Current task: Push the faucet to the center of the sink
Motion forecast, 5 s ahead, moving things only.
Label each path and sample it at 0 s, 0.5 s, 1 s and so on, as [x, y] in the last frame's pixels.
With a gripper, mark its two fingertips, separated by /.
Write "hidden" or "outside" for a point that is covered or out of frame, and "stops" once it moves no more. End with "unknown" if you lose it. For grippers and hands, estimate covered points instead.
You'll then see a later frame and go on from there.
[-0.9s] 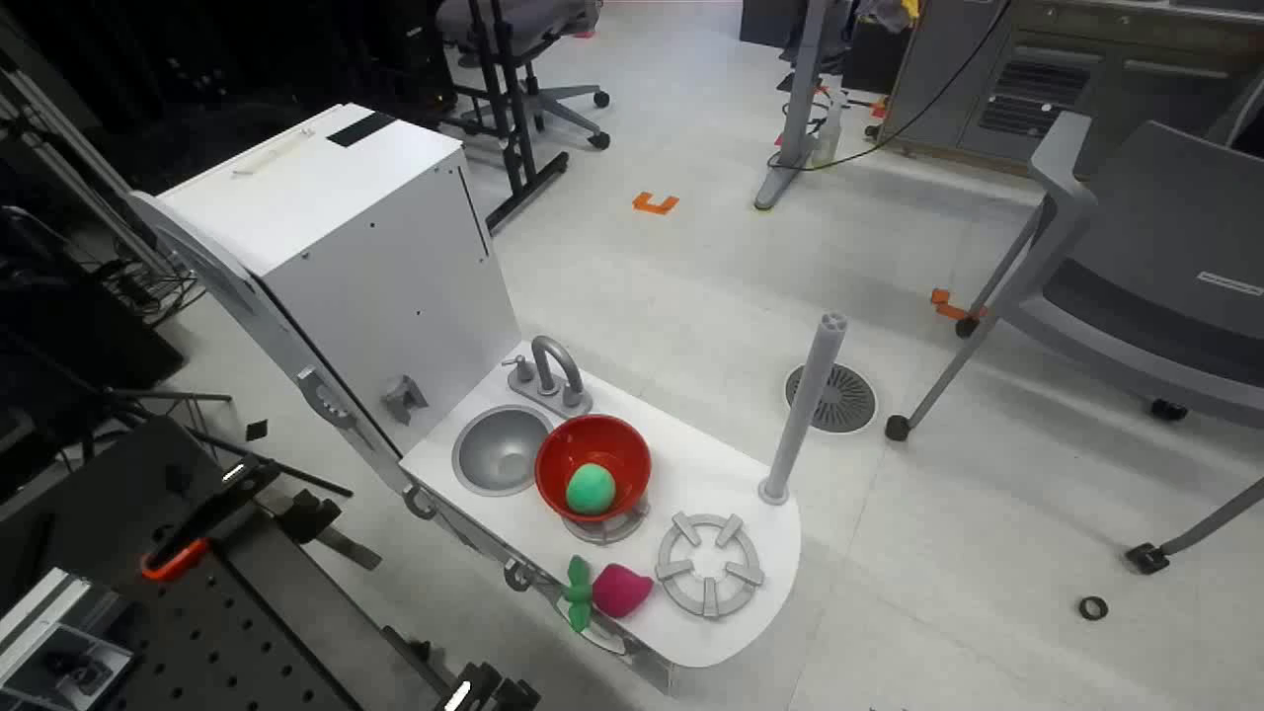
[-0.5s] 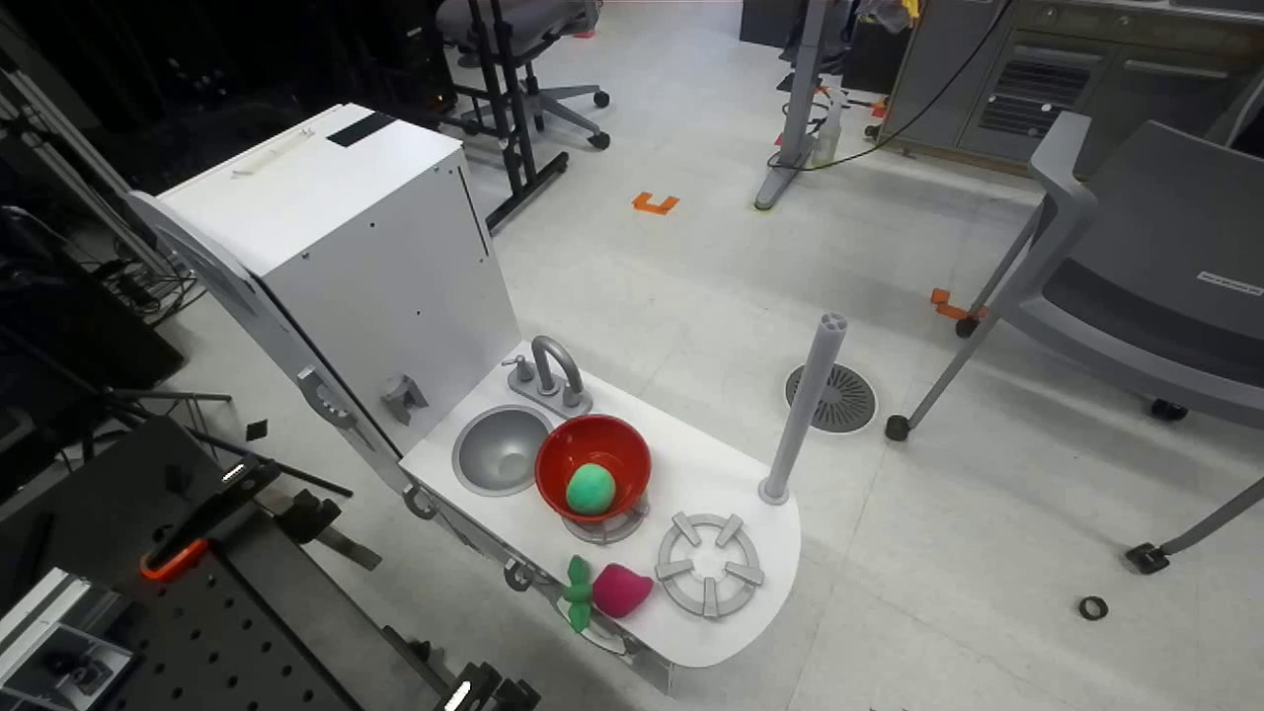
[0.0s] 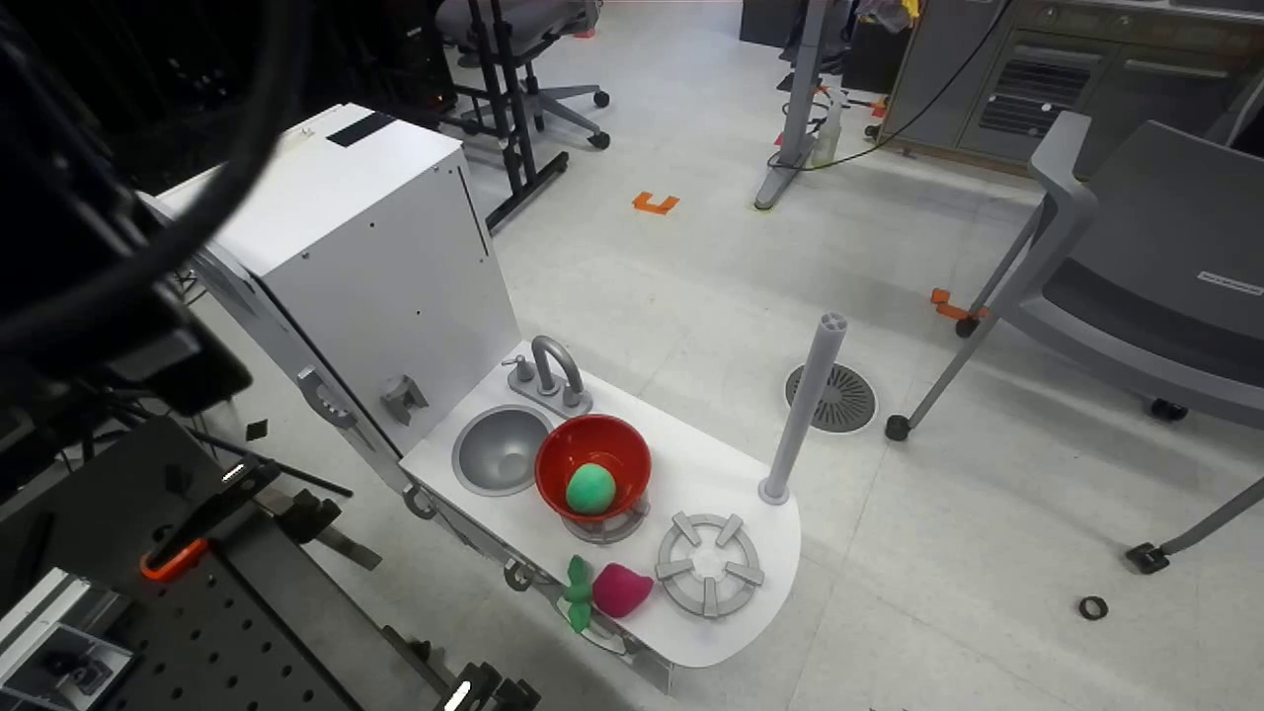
gray toy faucet: [557, 365] [557, 365] [557, 365] [557, 365] [557, 365] [557, 365] [557, 365] [556, 365] [550, 368] [538, 369] [531, 369]
gripper: [223, 394]/[161, 267] [416, 462]/[372, 400] [528, 511]/[484, 484] [604, 447]/[562, 432] [595, 374]/[549, 362] [576, 383]/[524, 384] [599, 385]/[549, 397] [577, 351]/[529, 367] [565, 356]/[517, 372] [539, 391]/[487, 399] [514, 399]/[459, 392]

